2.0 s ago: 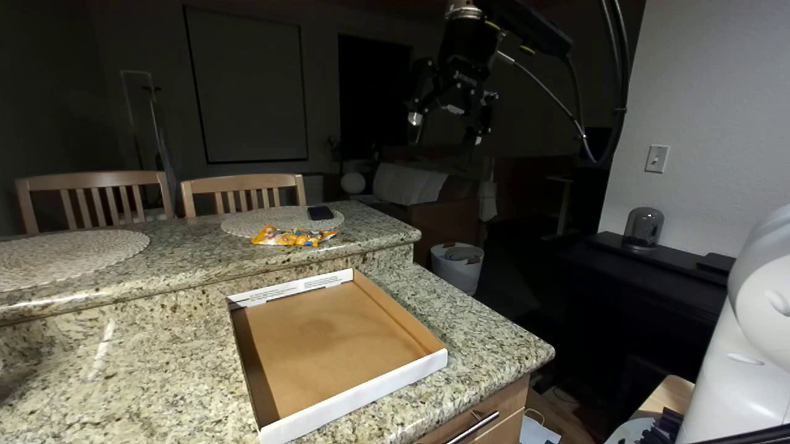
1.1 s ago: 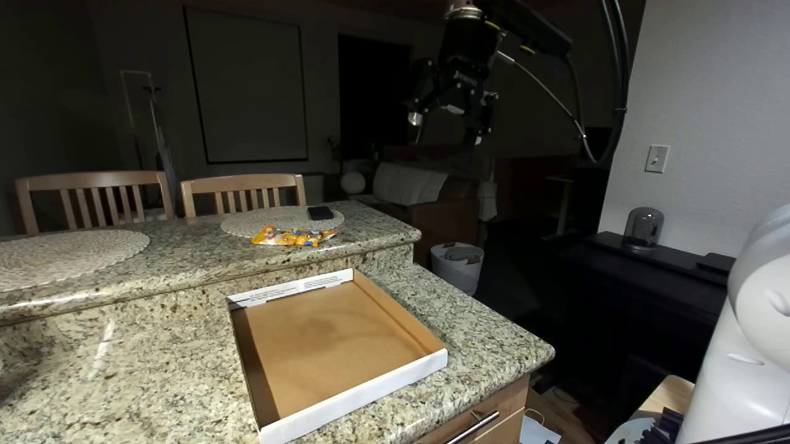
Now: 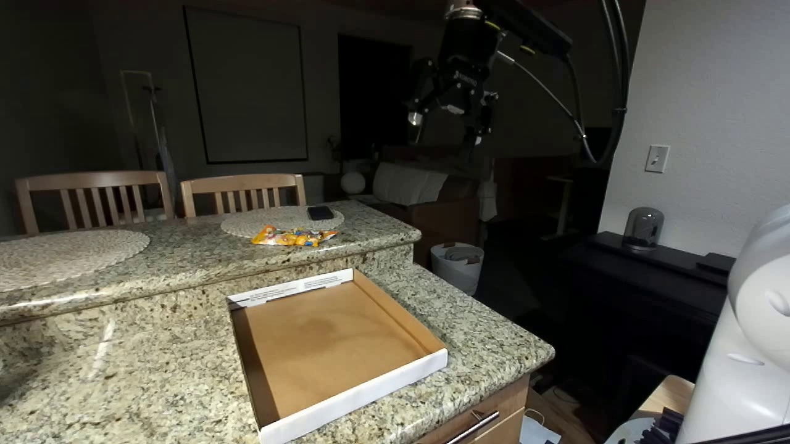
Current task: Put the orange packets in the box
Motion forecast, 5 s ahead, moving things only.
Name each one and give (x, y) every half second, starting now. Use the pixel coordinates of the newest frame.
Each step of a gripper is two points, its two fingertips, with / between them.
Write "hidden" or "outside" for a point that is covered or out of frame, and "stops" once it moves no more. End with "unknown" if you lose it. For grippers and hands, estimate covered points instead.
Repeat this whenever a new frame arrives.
gripper: (464, 160)/(418, 146) (464, 160)/(418, 146) (464, 160)/(418, 146) (464, 160)/(418, 146) (464, 160)/(418, 146) (462, 160)/(416, 146) (404, 158)/(354, 137) (362, 173)/(317, 151) (359, 173)/(314, 152) (332, 179)/(297, 155) (320, 208)/(289, 186)

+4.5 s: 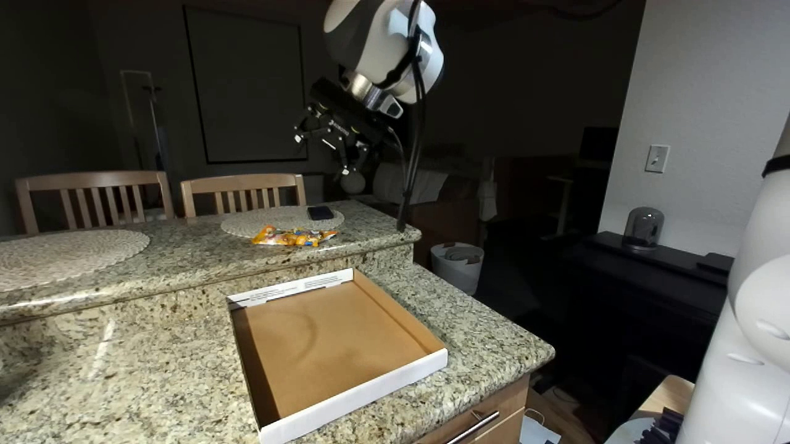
gripper: (333, 179)/(298, 155) (321, 206)/(290, 184) (307, 223)/(280, 200) (301, 254)/(274, 234) (295, 247)/(268, 225) (296, 234)/(272, 211) (297, 236)/(273, 214) (295, 243)/(270, 221) (294, 245)/(269, 223) (290, 245)/(271, 229) (286, 242)/(279, 236)

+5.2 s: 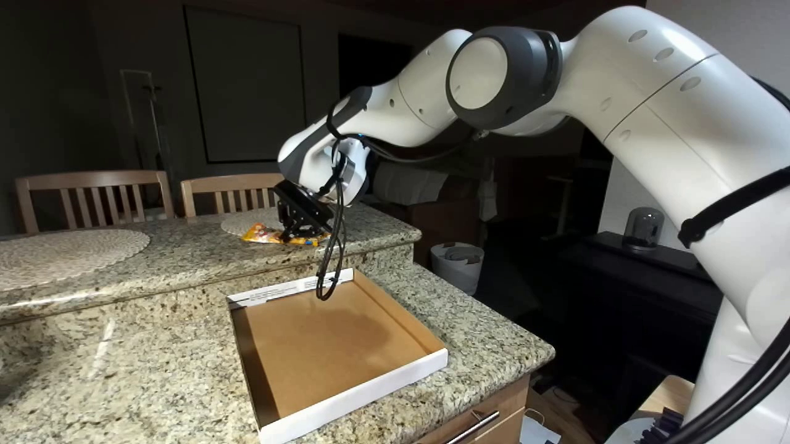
gripper: (284, 240)/(282, 238) (285, 241)/(283, 239) (305, 230)/(294, 219) (327, 233)/(306, 212) (327, 249)/(306, 227) (323, 250)/(309, 236) (318, 245)/(314, 242) (324, 243)/(318, 237) (327, 241)/(310, 225) (325, 241)/(305, 219) (317, 243)/(303, 228)

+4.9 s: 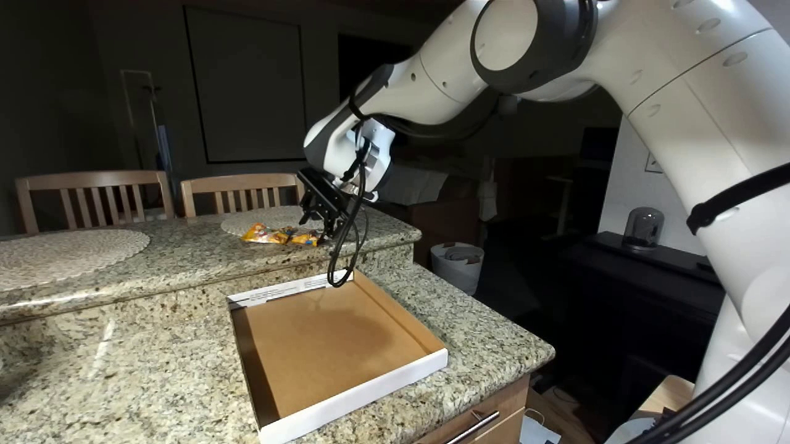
orange snack packet: (310, 237) (310, 236) (310, 235) (308, 231) (306, 231) (317, 244) (323, 279) (330, 314) (336, 345) stops
gripper: (319, 243)/(302, 225) (312, 243)/(306, 236) (311, 240)/(310, 239) (310, 231)/(309, 230) (310, 226)/(308, 224) (311, 243)/(309, 242) (325, 267)/(323, 265) (331, 313)/(329, 311) (336, 319)/(325, 310) (336, 285)/(308, 260) (319, 231)/(292, 197)

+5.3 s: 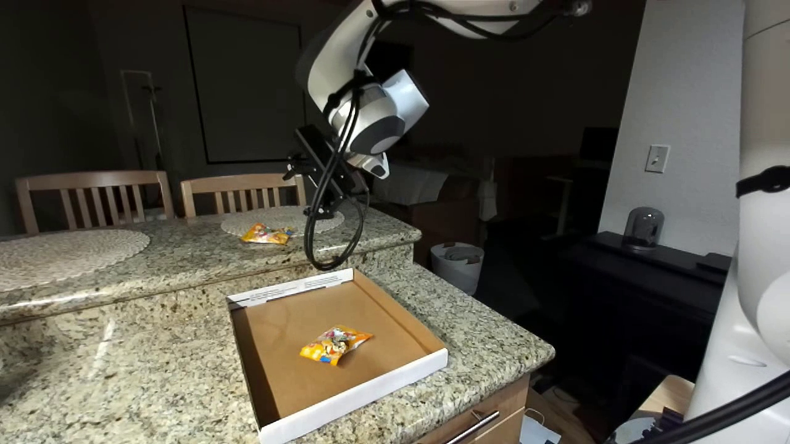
gripper: (309, 212)/(286, 180) (295, 225)/(270, 197) (292, 231)/(266, 205) (286, 238)/(256, 215) (296, 230)/(270, 208) (304, 226)/(280, 205) (299, 232)/(274, 213) (298, 237)/(275, 219) stops

